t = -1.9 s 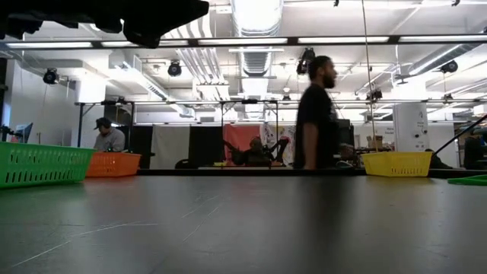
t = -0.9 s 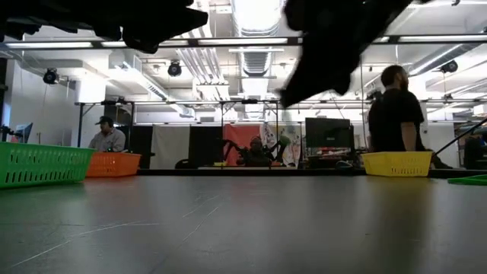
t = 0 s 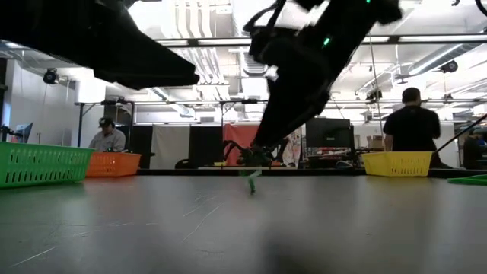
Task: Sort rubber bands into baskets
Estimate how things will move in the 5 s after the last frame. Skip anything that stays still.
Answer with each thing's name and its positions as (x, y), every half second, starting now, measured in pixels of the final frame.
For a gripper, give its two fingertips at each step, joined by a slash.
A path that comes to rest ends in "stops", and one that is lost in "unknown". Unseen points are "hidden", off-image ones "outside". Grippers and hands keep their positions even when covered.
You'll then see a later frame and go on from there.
green rubber band: (253, 172) (253, 180) (238, 177) (202, 160) (166, 143) (133, 139) hidden hidden hidden hidden hidden
left gripper: (199, 77)/(197, 82) (245, 132)/(244, 130) (255, 158)/(256, 153) (214, 143)/(214, 140) (174, 128)/(172, 127) (135, 127)/(133, 127) (121, 151)/(118, 151) (125, 151)/(114, 146) (148, 117)/(137, 117) (186, 86)/(181, 86) (199, 102)/(196, 104)
right gripper: (255, 148)/(252, 145) (280, 129)/(275, 125) (304, 128)/(298, 124) (327, 157)/(321, 151) (350, 185)/(343, 178) (363, 203)/(355, 195) (360, 203)/(351, 193) (410, 209)/(381, 198) (454, 129)/(428, 130) (461, 142)/(456, 141) (462, 157)/(455, 156)

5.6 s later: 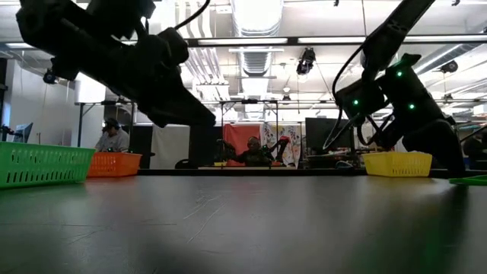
green rubber band: (469, 180) (467, 180) (466, 180) (425, 179) (370, 176) (292, 170) (272, 176) (270, 178) (269, 180) (268, 182) (264, 182)
left gripper: (215, 122)/(213, 125) (217, 123)/(215, 126) (218, 123)/(216, 126) (215, 122)/(213, 125) (207, 115)/(205, 119) (190, 100)/(187, 103) (197, 107)/(194, 111) (221, 131)/(216, 134) (250, 153)/(241, 153) (278, 175)/(266, 172) (280, 182)/(272, 180)
right gripper: (463, 175)/(455, 174) (457, 177)/(451, 176) (450, 180)/(447, 179) (409, 178)/(405, 178) (355, 173)/(352, 171) (282, 163)/(279, 161) (263, 169)/(260, 166) (271, 154)/(267, 151) (291, 122)/(287, 118) (310, 89)/(306, 84) (317, 76)/(313, 70)

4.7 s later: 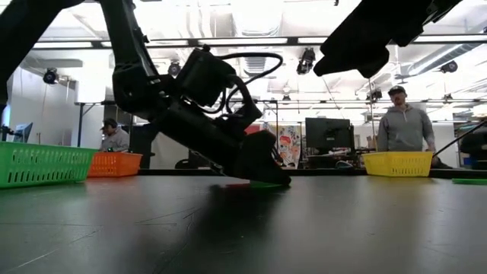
green rubber band: (268, 183) (262, 180) (206, 149) (161, 123) hidden hidden hidden hidden hidden hidden hidden
left gripper: (289, 183)/(275, 180) (273, 181)/(270, 180) (215, 144)/(212, 143) (163, 119)/(161, 118) (137, 141)/(134, 141) (123, 159)/(119, 159) (126, 161)/(115, 159) (133, 116)/(129, 109) (139, 72)/(147, 62) outside outside
right gripper: (318, 76)/(314, 71) (317, 75)/(312, 70) (336, 77)/(331, 71) (352, 78)/(348, 72) (356, 78)/(351, 73) (368, 74)/(363, 69) (380, 70)/(376, 65) (369, 68)/(365, 62) (356, 65)/(351, 58) (351, 67)/(346, 60) (343, 70)/(338, 64)

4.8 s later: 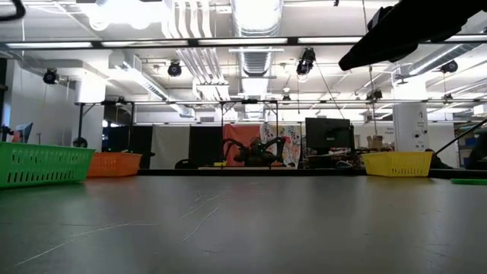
green rubber band: hidden hidden hidden hidden (139, 82) (124, 102) hidden hidden hidden hidden hidden
left gripper: outside outside outside outside (148, 76)/(145, 76) (129, 94)/(126, 93) (118, 131)/(115, 131) (120, 158)/(115, 158) (125, 162)/(113, 160) (139, 138)/(127, 137) (128, 101)/(122, 100)
right gripper: (343, 70)/(339, 64) (343, 70)/(338, 64) (342, 71)/(338, 64) (342, 74)/(337, 68) (343, 89)/(339, 83) (363, 134)/(351, 128) (364, 162)/(353, 156) (350, 161)/(343, 153) (341, 151)/(336, 144) (336, 147)/(331, 140) (331, 140)/(326, 133)

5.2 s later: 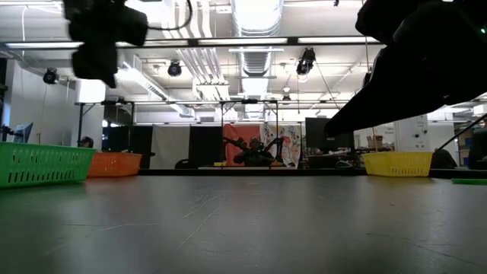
teal rubber band: hidden hidden hidden hidden hidden hidden (194, 62) (238, 102) (261, 163) (267, 178) (271, 179)
left gripper: (116, 88)/(112, 86) outside outside outside outside outside (186, 39)/(183, 40) (243, 75)/(240, 77) (263, 148)/(259, 149) (251, 149)/(247, 150) (233, 129)/(229, 131)
right gripper: (328, 136)/(323, 129) (328, 136)/(323, 129) (325, 136)/(321, 128) (323, 136)/(319, 129) (323, 136)/(318, 129) (323, 133)/(317, 126) (319, 119)/(314, 111) (352, 86)/(347, 80) (367, 104)/(362, 98) (340, 127)/(336, 122) (306, 150)/(302, 145)

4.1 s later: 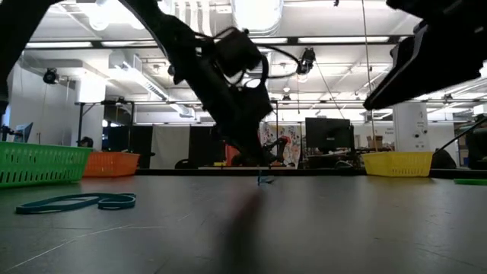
teal rubber band: (264, 177) (268, 178) (272, 179) (276, 180) (279, 179) (285, 179) (306, 164) (339, 130) (402, 138) hidden hidden
left gripper: (266, 164)/(262, 165) (247, 145)/(244, 146) (229, 125)/(225, 127) (211, 111)/(208, 115) (220, 111)/(216, 116) (226, 121)/(223, 127) (228, 140)/(226, 146) (230, 145)/(227, 151) (229, 145)/(226, 151) (224, 131)/(221, 137) (210, 108)/(207, 114)
right gripper: (368, 110)/(363, 104) (334, 132)/(329, 127) (299, 154)/(295, 149) (267, 184)/(262, 180) (272, 184)/(268, 181) (284, 183)/(280, 181) (310, 160)/(306, 159) (352, 116)/(348, 115) (388, 133)/(385, 132) (393, 150)/(384, 149) (388, 147)/(374, 148)

